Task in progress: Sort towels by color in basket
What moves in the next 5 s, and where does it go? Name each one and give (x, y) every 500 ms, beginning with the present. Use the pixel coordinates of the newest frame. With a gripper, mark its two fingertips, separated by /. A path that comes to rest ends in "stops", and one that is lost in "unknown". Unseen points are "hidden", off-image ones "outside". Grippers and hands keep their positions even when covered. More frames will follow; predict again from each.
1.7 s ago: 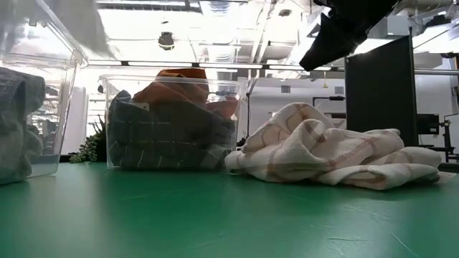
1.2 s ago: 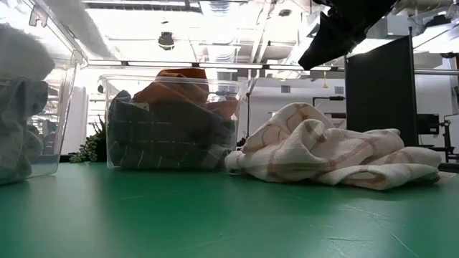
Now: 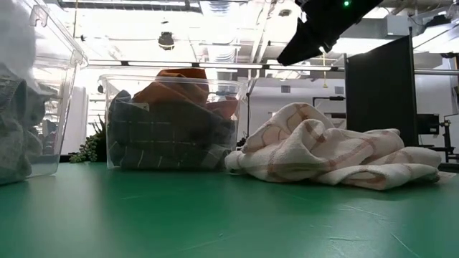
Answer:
plain pale towel: (11, 54) (10, 84) (8, 113) (7, 143) (9, 139) (12, 135) stops
robot's left gripper: outside outside outside outside outside outside outside (186, 75)/(172, 74) (258, 110)/(255, 112) (287, 130)/(287, 134) (285, 136)/(285, 136)
robot's right gripper: (279, 62)/(283, 65) (278, 58)/(282, 61) (279, 54)/(283, 58) (280, 53)/(284, 59) (281, 55)/(285, 60) (281, 55)/(285, 60) (280, 54)/(284, 59) (306, 60)/(307, 65) (315, 63)/(317, 68) (335, 67)/(337, 72) (334, 67)/(337, 71)

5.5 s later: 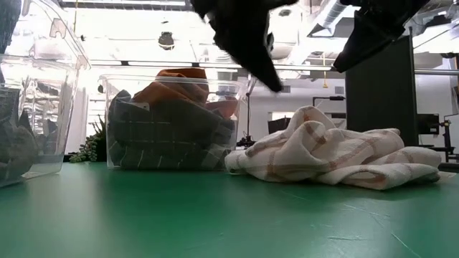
white towel with pink checks: (332, 153) (332, 153) (331, 153) (324, 140) (293, 96) (148, 34) (77, 11) hidden (65, 50) (55, 56) (48, 64)
robot's left gripper: (281, 83)/(280, 82) (273, 130)/(264, 144) (266, 149)/(260, 159) (260, 110)/(260, 110) outside outside outside outside outside outside outside
robot's right gripper: (335, 67)/(337, 71) (333, 66)/(335, 70) (333, 65)/(335, 69) (333, 65)/(335, 69) (331, 64)/(333, 68) (328, 63)/(331, 67) (325, 60)/(327, 65) (320, 58)/(323, 63) (313, 56)/(315, 60) (285, 38)/(289, 41) (271, 29)/(275, 35)

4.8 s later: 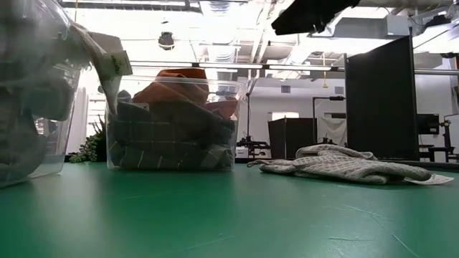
white towel with pink checks: (49, 61) (47, 69) (47, 69) (48, 66) (49, 63) (41, 61) (39, 69) (38, 84) (33, 87) stops
plain pale towel: (16, 140) (16, 143) (16, 143) (18, 143) (19, 143) (15, 147) (14, 149) (13, 149) (11, 154) (10, 158) (9, 158)
robot's left gripper: outside outside outside outside (95, 23)/(74, 23) (23, 77)/outside (14, 69)/outside (0, 129)/outside (3, 67)/outside outside outside
robot's right gripper: (272, 25)/(275, 31) (267, 40)/(269, 45) (267, 33)/(269, 40) (268, 32)/(270, 40) (267, 31)/(269, 39) (269, 34)/(271, 42) (269, 34)/(271, 42) (269, 34)/(271, 42) (270, 35)/(271, 43) (269, 35)/(271, 43) (271, 39)/(273, 46)

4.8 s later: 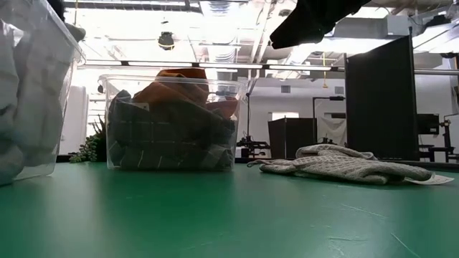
white towel with pink checks: (32, 86) (32, 86) (32, 86) (29, 89) (25, 94) (22, 99) (13, 106) (17, 94) (20, 87) stops
robot's left gripper: outside outside (93, 30)/(77, 30) (99, 38)/(74, 33) (62, 36)/(61, 35) outside outside outside outside outside outside
robot's right gripper: (271, 38)/(273, 45) (271, 39)/(273, 47) (270, 39)/(272, 46) (271, 39)/(273, 47) (271, 38)/(273, 46) (271, 38)/(273, 46) (271, 38)/(273, 46) (271, 38)/(273, 46) (271, 39)/(273, 47) (265, 34)/(269, 43) (282, 48)/(287, 56)

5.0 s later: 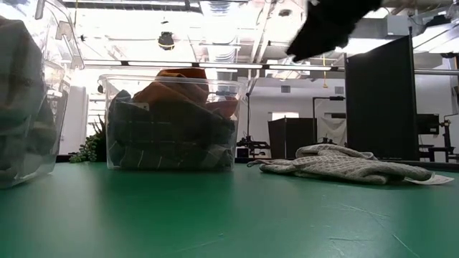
light grey waffle towel: (344, 166) (341, 166) (337, 167) (320, 142) (299, 112) (279, 81) (271, 59) (265, 39) (241, 39) (164, 30) (87, 21)
robot's left gripper: outside outside (169, 6)/outside (168, 7)/(157, 2) (167, 13)/(156, 9) outside outside outside outside outside outside
robot's right gripper: (282, 48)/(287, 56) (310, 71)/(318, 77) (330, 158)/(337, 150) (315, 169)/(316, 168) (313, 73)/(313, 73) outside outside outside outside outside outside

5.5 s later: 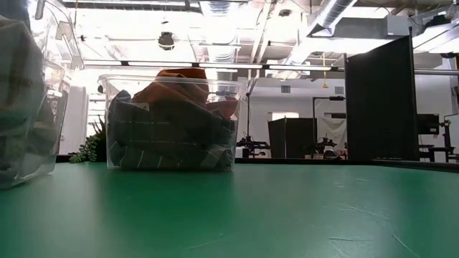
white towel with pink checks: (20, 87) (18, 91) (15, 100) (14, 106) (16, 101) (18, 96) (18, 96) (17, 96) (19, 97) (24, 99) (24, 100)
light grey waffle towel: (11, 13) (14, 16) hidden hidden hidden (10, 27) (10, 27) (10, 32) (13, 35) stops

